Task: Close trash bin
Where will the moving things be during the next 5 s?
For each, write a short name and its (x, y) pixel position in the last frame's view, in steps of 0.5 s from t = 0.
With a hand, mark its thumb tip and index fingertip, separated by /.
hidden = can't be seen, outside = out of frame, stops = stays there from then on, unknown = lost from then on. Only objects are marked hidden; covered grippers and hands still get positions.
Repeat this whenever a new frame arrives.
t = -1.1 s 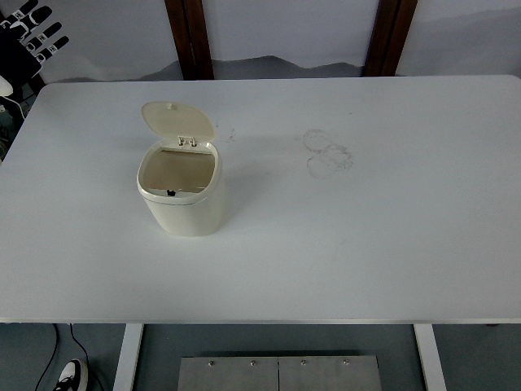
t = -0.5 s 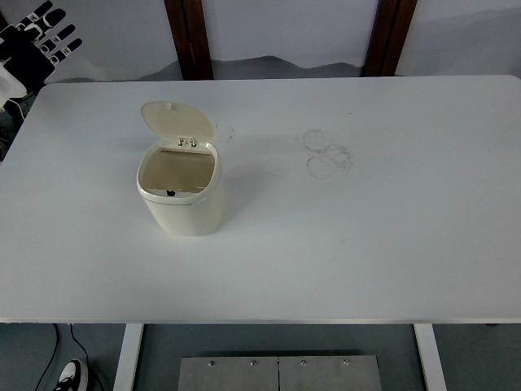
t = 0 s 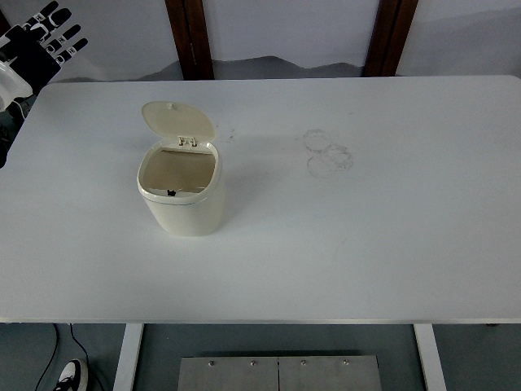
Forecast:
black and white robot hand: (70, 11)/(56, 2) (69, 8)/(56, 0) outside (186, 28)/(161, 3) (216, 47)/(194, 19) (226, 71)/(207, 44) (218, 78)/(215, 37) (201, 91)/(212, 40) (198, 107)/(207, 58) (194, 122)/(201, 74) (205, 138)/(213, 94)

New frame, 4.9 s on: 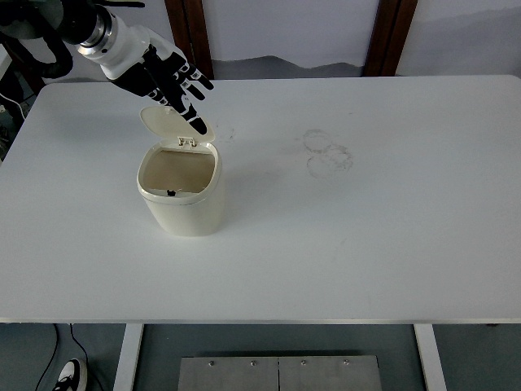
cream trash bin lid: (177, 125) (175, 142) (175, 150) (175, 160) (177, 167) stops
black and white robot hand: (204, 133)/(212, 88) (207, 156)/(214, 114) (211, 166)/(217, 124) (210, 177)/(213, 137) (207, 186)/(209, 148) (208, 187)/(210, 149) (208, 189)/(209, 151) (207, 181)/(209, 143) (212, 134)/(209, 101) (219, 46)/(205, 29) outside

